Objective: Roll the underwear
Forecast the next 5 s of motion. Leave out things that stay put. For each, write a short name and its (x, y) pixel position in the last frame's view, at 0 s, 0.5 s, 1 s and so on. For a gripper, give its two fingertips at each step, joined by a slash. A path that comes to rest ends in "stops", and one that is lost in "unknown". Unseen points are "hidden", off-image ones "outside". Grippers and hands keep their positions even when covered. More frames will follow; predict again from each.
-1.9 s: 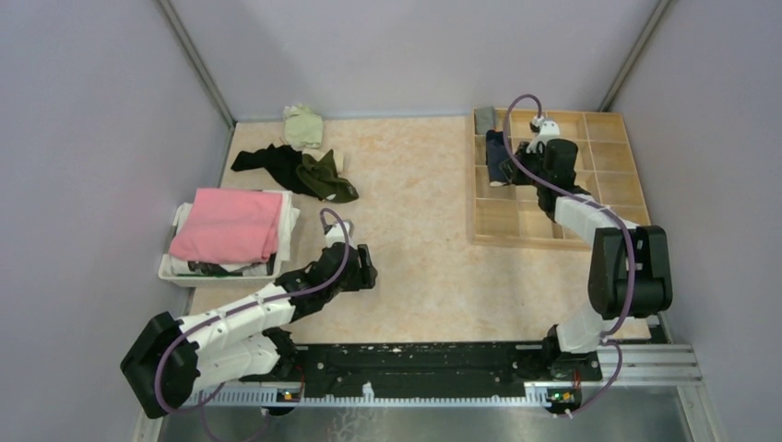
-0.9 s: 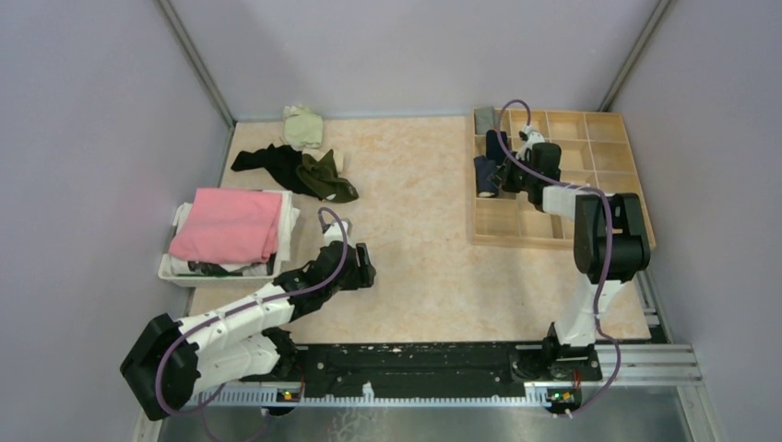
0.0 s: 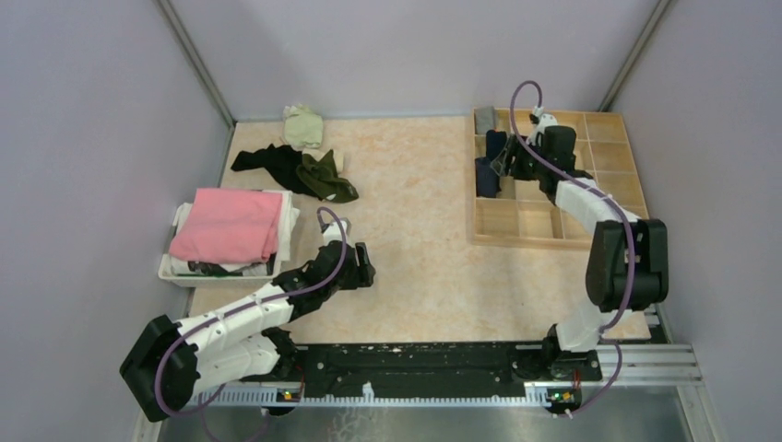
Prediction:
olive green underwear with cream waistband: (324, 176) (324, 176) (324, 176) (325, 177) (325, 177) (327, 179) (330, 191) (355, 232) (384, 277) stops
robot's left gripper: (351, 271)/(373, 270) (340, 233)/(364, 230) (317, 181)/(351, 173) (316, 183)/(344, 174) (323, 180)/(339, 175) (330, 171)/(330, 171) (329, 161)/(329, 161) (389, 245)/(389, 245) (420, 289)/(439, 300) (354, 217)/(377, 215) (353, 234)/(367, 233)
robot's right gripper: (493, 165)/(509, 167) (523, 139)/(558, 141) (517, 194)/(550, 197) (506, 225)/(536, 228) (505, 228)/(535, 231) (504, 229)/(534, 232) (505, 229)/(535, 231) (504, 230)/(534, 231) (500, 232)/(528, 235) (490, 239)/(512, 243) (448, 267)/(460, 268)

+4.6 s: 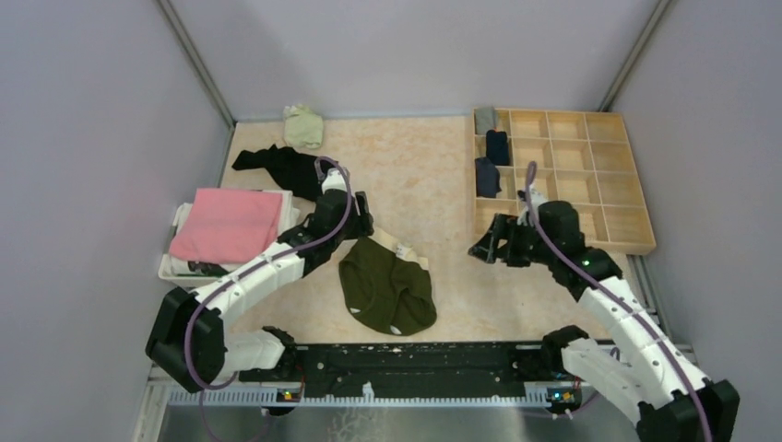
robot's left gripper: (347, 221)/(370, 218) (362, 242)/(369, 241) (366, 261)/(367, 261) (363, 266)/(364, 266) (361, 266)/(362, 266) (358, 261)/(367, 260) (346, 229)/(363, 227) (353, 225)/(369, 227) (359, 228)/(370, 231) (366, 231)/(368, 231) (368, 231)/(368, 231)
robot's right gripper: (471, 250)/(493, 252) (440, 268)/(448, 268) (422, 262)/(423, 262) (419, 262)/(420, 262) (457, 260)/(461, 260) (453, 257)/(475, 258) (446, 264)/(467, 267) (445, 264)/(465, 267) (445, 264)/(465, 268) (445, 264)/(465, 268) (441, 263)/(456, 267)

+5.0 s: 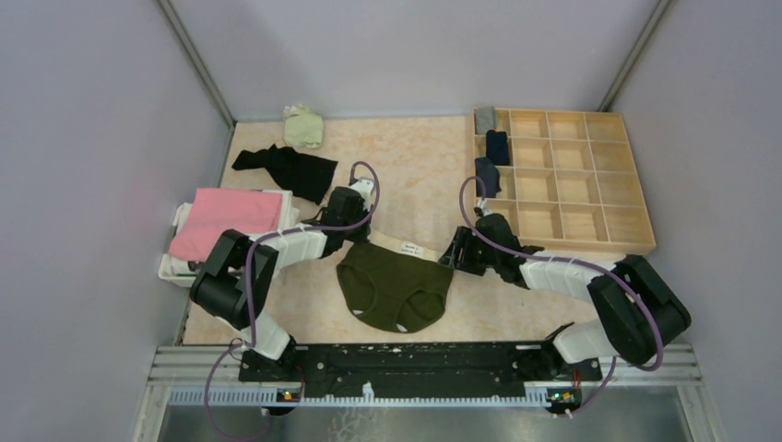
olive green underwear with cream waistband: (395, 280) (394, 274) (393, 268) (392, 266) (405, 255) (429, 228) (423, 280) (418, 290) (403, 273) (397, 268) (397, 267)
robot's left gripper: (368, 231)/(368, 231) (371, 217)/(371, 217) (372, 212)/(372, 212) (371, 213)/(371, 213) (372, 208)/(372, 208) (361, 209)/(361, 209) (353, 246)/(353, 246) (361, 253)/(361, 253) (353, 235)/(353, 235) (336, 227)/(349, 224) (360, 229)/(360, 229)
robot's right gripper: (441, 261)/(455, 265) (441, 257)/(455, 261) (443, 252)/(458, 257) (445, 247)/(451, 250) (461, 233)/(462, 233) (502, 203)/(502, 203) (494, 252)/(494, 252) (475, 252)/(476, 252) (474, 238)/(480, 238) (460, 225)/(466, 224) (443, 227)/(444, 227)

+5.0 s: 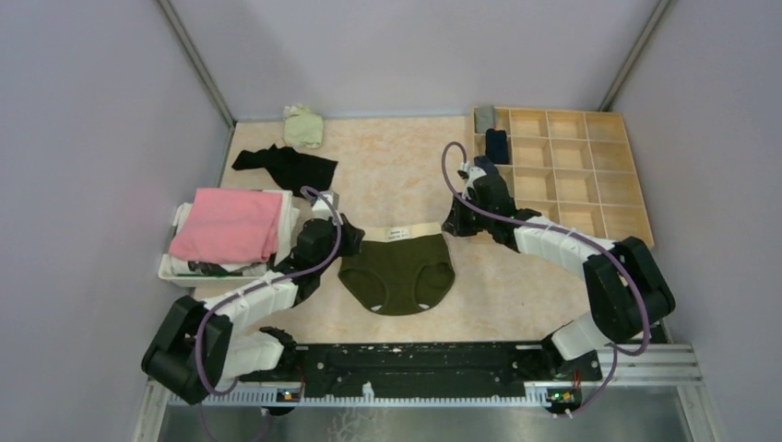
robot's left gripper: (362, 231)/(362, 231) (365, 244)/(365, 244) (361, 248)/(361, 248) (360, 250)/(360, 250) (366, 237)/(366, 237) (365, 242)/(365, 242) (361, 242)/(361, 242) (342, 232)/(353, 229) (325, 270)/(341, 263) (326, 277)/(342, 270) (328, 276)/(344, 269)
robot's right gripper: (442, 227)/(443, 227) (436, 228)/(436, 228) (438, 226)/(439, 226) (448, 229)/(450, 228) (442, 228)/(443, 228) (450, 250)/(451, 250) (455, 251)/(457, 251) (446, 237)/(453, 236) (366, 216)/(379, 213) (345, 230)/(357, 226) (347, 232)/(358, 229)

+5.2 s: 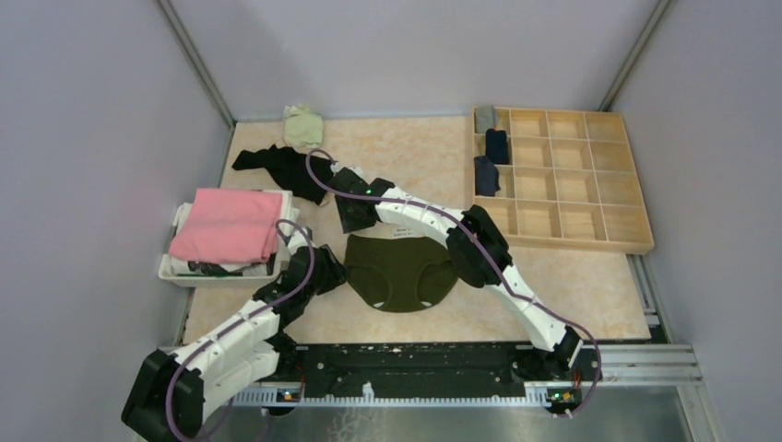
olive green underwear with cream waistband: (402, 266) (401, 265) (401, 265) (399, 266) (388, 273) (387, 274) (386, 274) (388, 276) (390, 278) (394, 280) (397, 283)
robot's left gripper: (329, 276)/(345, 269) (331, 272)/(349, 263) (337, 264)/(349, 258) (345, 262)/(347, 261) (332, 247)/(332, 247) (329, 250)/(329, 250) (356, 256)/(356, 256) (369, 261)/(369, 261) (380, 274)/(380, 274) (386, 280)/(386, 280) (400, 289)/(400, 289)
robot's right gripper: (348, 232)/(357, 229) (355, 229)/(355, 229) (354, 229)/(355, 229) (354, 228)/(355, 228) (353, 234)/(354, 234) (361, 216)/(361, 216) (377, 216)/(377, 216) (397, 225)/(397, 225) (414, 243)/(414, 243) (419, 247)/(420, 247) (422, 252)/(422, 252)

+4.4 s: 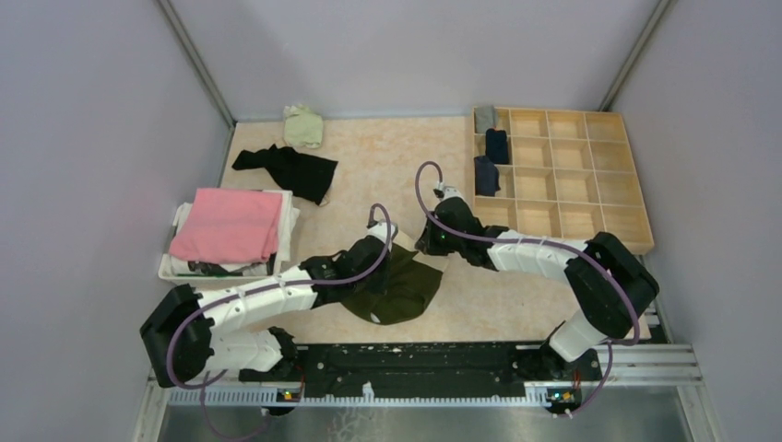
olive green underwear with cream waistband: (393, 280) (397, 283) (400, 286) (404, 288) (407, 286) (408, 283) (407, 282) (407, 282) stops
robot's left gripper: (385, 278)/(385, 278) (397, 289)/(397, 289) (409, 298)/(409, 298) (416, 296)/(416, 296) (416, 296)/(416, 296) (415, 298)/(415, 298) (427, 295)/(427, 295) (435, 303)/(435, 303) (429, 306)/(439, 312) (416, 297)/(427, 303) (394, 298)/(400, 301)
robot's right gripper: (418, 244)/(418, 244) (422, 251)/(422, 251) (423, 256)/(423, 256) (424, 247)/(424, 247) (449, 258)/(449, 258) stops

